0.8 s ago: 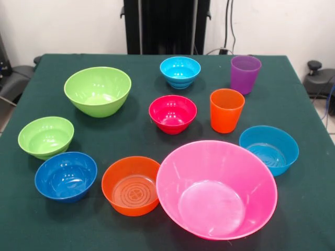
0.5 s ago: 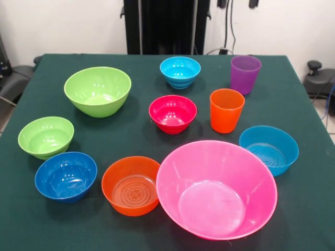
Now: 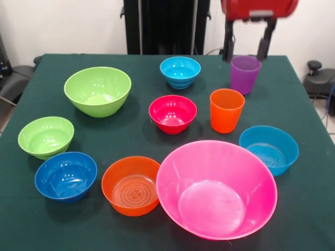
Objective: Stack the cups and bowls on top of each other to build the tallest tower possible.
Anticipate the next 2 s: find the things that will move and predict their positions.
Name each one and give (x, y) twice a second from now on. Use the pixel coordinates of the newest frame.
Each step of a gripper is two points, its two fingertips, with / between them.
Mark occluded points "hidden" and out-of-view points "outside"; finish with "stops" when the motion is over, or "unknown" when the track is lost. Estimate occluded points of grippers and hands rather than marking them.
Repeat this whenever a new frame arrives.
gripper: (260, 60)/(234, 61) (274, 117)/(248, 118) (296, 171)/(269, 173) (302, 193)/(275, 195) (288, 198)/(262, 199)

